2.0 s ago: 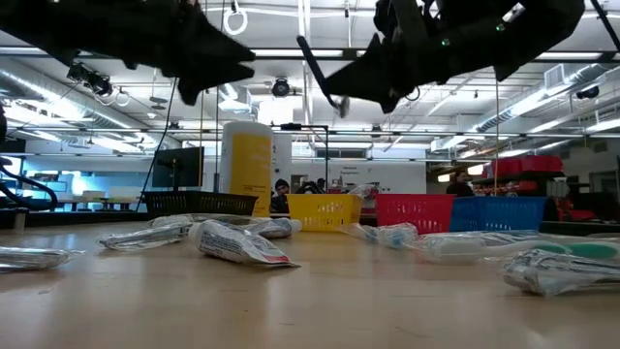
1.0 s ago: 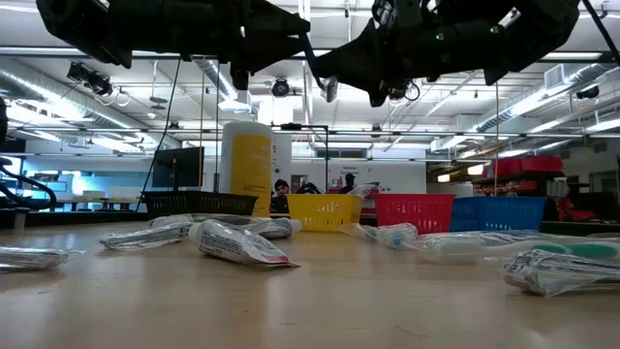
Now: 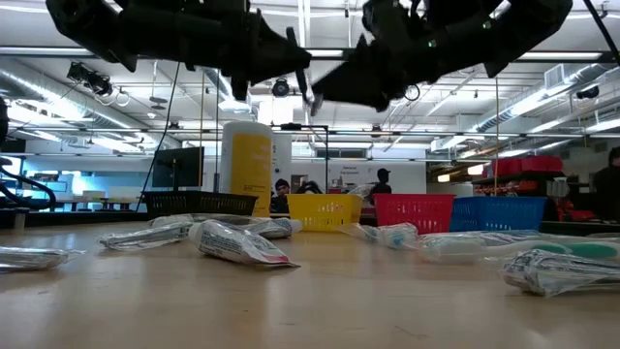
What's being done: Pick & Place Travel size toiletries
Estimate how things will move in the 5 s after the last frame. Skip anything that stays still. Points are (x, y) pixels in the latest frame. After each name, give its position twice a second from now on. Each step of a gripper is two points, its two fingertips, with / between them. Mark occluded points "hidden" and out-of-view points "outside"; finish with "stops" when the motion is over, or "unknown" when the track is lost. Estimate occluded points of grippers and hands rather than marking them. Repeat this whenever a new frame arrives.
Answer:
black disposable razor: (303, 74) (258, 118) (212, 162) hidden hidden hidden hidden hidden hidden hidden hidden
wrapped blue and white toothbrush: (207, 224) (207, 224) (207, 224) (207, 224) (207, 224) (207, 224) (211, 220) (230, 201) (254, 180) (301, 148) (315, 184)
robot's left gripper: (308, 63)/(310, 58) (257, 104)/(260, 103) (210, 169)/(213, 169) (201, 179)/(209, 178) (238, 157)/(246, 150) (228, 164)/(231, 155) (200, 220)/(207, 218) (202, 232)/(206, 232) (262, 174)/(265, 173) (304, 137)/(307, 136) (319, 179)/(324, 178)
robot's right gripper: (312, 93)/(315, 99) (332, 138)/(337, 139) (335, 142)/(339, 143) (335, 142)/(339, 143) (335, 142)/(339, 143) (335, 143)/(339, 144) (336, 145)/(340, 146) (336, 145)/(340, 147) (364, 180)/(365, 178) (367, 184)/(368, 186) (360, 178)/(361, 181)

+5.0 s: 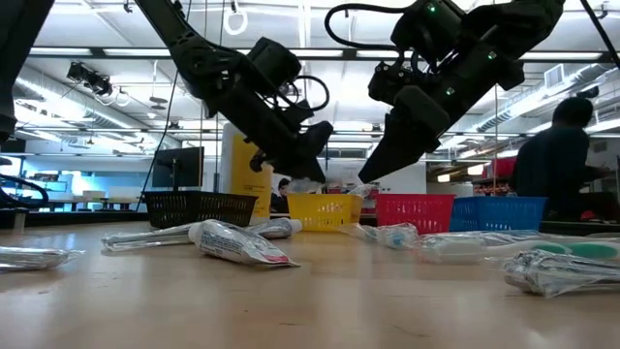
wrapped blue and white toothbrush: (315, 184) (318, 188) (320, 185) (323, 179) (323, 188) (334, 191) stops
robot's left gripper: (319, 179)/(324, 178) (310, 183)/(322, 181) (319, 179)/(320, 179) (322, 171)/(323, 171) (316, 180)/(326, 177) (317, 186)/(324, 184) (300, 143)/(305, 138) (281, 126)/(286, 122) (277, 120)/(282, 119) stops
robot's right gripper: (360, 178)/(361, 181) (360, 178)/(361, 180) (360, 178)/(361, 180) (360, 178)/(361, 180) (360, 178)/(361, 180) (360, 178)/(361, 180) (362, 177)/(362, 181) (511, 140)/(492, 156) outside outside outside

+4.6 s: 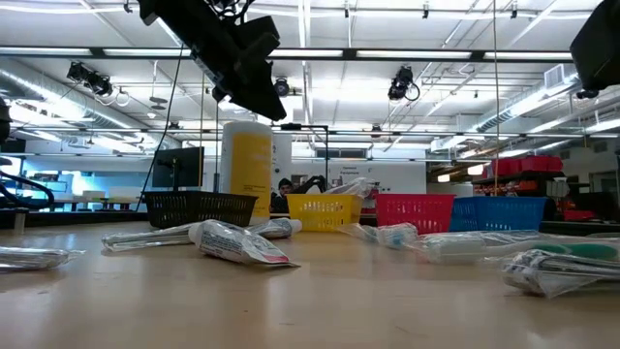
small white toothpaste tube: hidden hidden (514, 152) (409, 164) hidden hidden hidden hidden hidden hidden hidden
clear packet of cotton swabs: (568, 272) (566, 272) (566, 272) (566, 272) (566, 272) (566, 272) (566, 272) (566, 272) (566, 272) (561, 268) (537, 238)
robot's left gripper: (279, 117)/(284, 115) (280, 117)/(285, 115) (280, 117)/(285, 115) (280, 117)/(285, 114) (290, 106)/(296, 102) (287, 111)/(293, 107) (288, 105)/(293, 100) (286, 103)/(291, 99) (283, 105)/(288, 101) stops
robot's right gripper: outside outside (468, 122)/(468, 122) (404, 164)/(404, 164) (395, 177)/(401, 175) (398, 154)/(398, 159) (447, 179)/(438, 186) (495, 78)/(468, 103) (580, 154)/(522, 187) (564, 272)/(515, 274) (539, 273)/(521, 271)

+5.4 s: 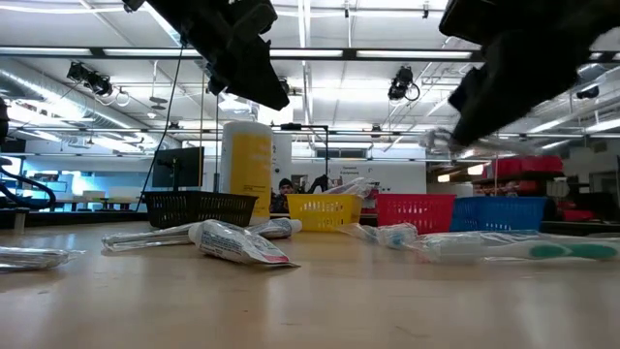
clear packet of cotton swabs: (479, 144) (481, 168) (483, 191) hidden hidden hidden hidden hidden hidden hidden hidden
robot's left gripper: (281, 106)/(287, 103) (283, 105)/(288, 101) (283, 104)/(289, 100) (283, 104)/(289, 100) (266, 114)/(271, 108) (255, 106)/(259, 97) (263, 113)/(269, 104) (273, 168)/(280, 165) (300, 162)/(311, 153) (304, 162)/(316, 153) (311, 156)/(322, 147)
robot's right gripper: (458, 144)/(453, 148) (470, 146)/(472, 145) (473, 186)/(477, 184) (459, 191)/(470, 190) (397, 151)/(403, 155) (382, 126)/(386, 130) (374, 106)/(378, 109) (373, 117)/(377, 120) (369, 122)/(370, 127) (429, 132)/(419, 142) (584, 233)/(548, 238)

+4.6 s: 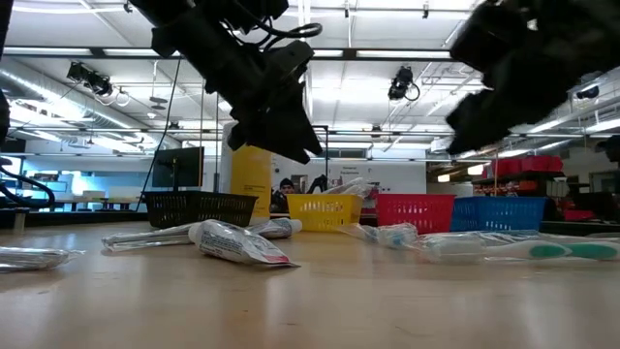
wrapped green and white toothbrush: (521, 248) (515, 243) (487, 226) (394, 149) (353, 119) (336, 111) (333, 131) (321, 145) (333, 169) (326, 201) hidden
robot's left gripper: (307, 159)/(318, 150) (311, 156)/(322, 147) (313, 156)/(322, 146) (342, 117)/(349, 94) (341, 120)/(348, 98) (343, 119)/(348, 105) (337, 130)/(338, 126) (318, 138)/(321, 136) (340, 174)/(343, 172) (335, 202)/(344, 200) (324, 173)/(337, 170)
robot's right gripper: (463, 141)/(448, 152) (582, 256)/(548, 257) (507, 233)/(503, 233) (401, 140)/(398, 138) (366, 117)/(365, 115) (360, 115)/(358, 112) (362, 118)/(357, 109) (364, 124)/(364, 120) (361, 138)/(363, 134) (366, 149)/(368, 145) (373, 157)/(374, 154)

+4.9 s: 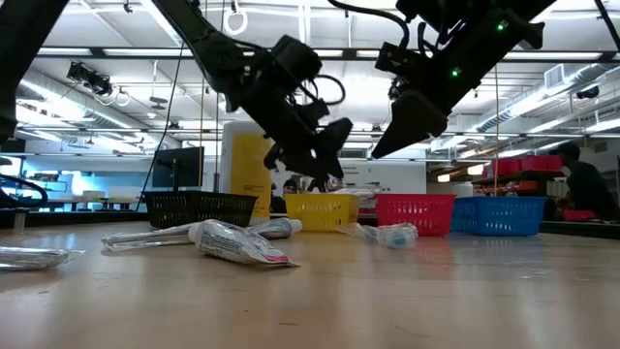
small white toothpaste tube: (268, 229) (268, 229) (268, 229) (268, 229) (268, 229) (268, 229) (268, 228) (266, 213) (355, 169) (420, 167) (447, 193)
robot's left gripper: (328, 179)/(341, 176) (303, 140)/(311, 134) (255, 88)/(261, 83) (202, 168)/(206, 166) (204, 184)/(207, 178) (207, 183)/(210, 176) (207, 183)/(210, 176) (214, 179)/(217, 175) (218, 176)/(221, 171) stops
robot's right gripper: (373, 156)/(375, 153) (371, 160)/(374, 162) (357, 136)/(357, 143) (307, 141)/(307, 150) (294, 200)/(290, 196) (287, 235)/(279, 228) (288, 240)/(284, 236) (290, 234)/(288, 233) (380, 147)/(384, 143) (421, 185)/(427, 182) (416, 197)/(428, 192)

